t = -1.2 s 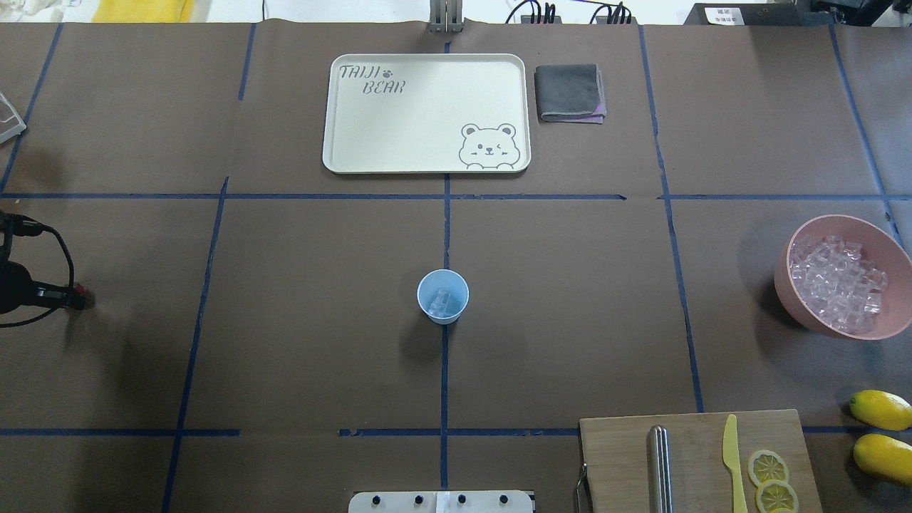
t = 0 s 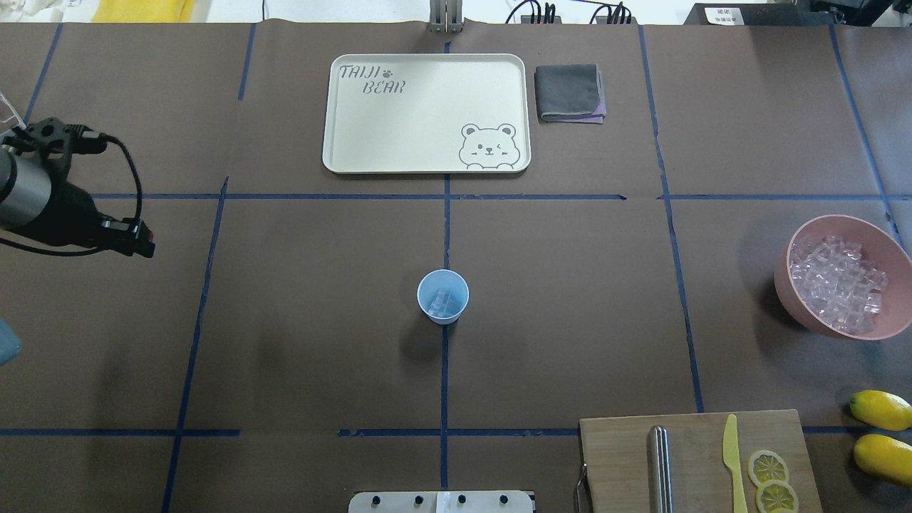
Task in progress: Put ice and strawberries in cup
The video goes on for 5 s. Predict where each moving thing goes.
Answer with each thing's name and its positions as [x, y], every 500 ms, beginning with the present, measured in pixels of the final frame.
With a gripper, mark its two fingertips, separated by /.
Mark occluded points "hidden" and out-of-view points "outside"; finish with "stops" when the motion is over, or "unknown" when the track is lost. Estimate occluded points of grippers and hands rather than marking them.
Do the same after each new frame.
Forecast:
red strawberry: [145, 235] hidden hidden hidden hidden [435, 298] stops
robot's left gripper: [140, 263]/[156, 264] [216, 226]/[234, 227] [309, 237]/[329, 237] [399, 255]/[418, 253] [437, 289]/[455, 288] [413, 295]/[463, 291] [379, 283]/[440, 284] [232, 206]/[291, 220] [49, 159]/[107, 176] outside outside

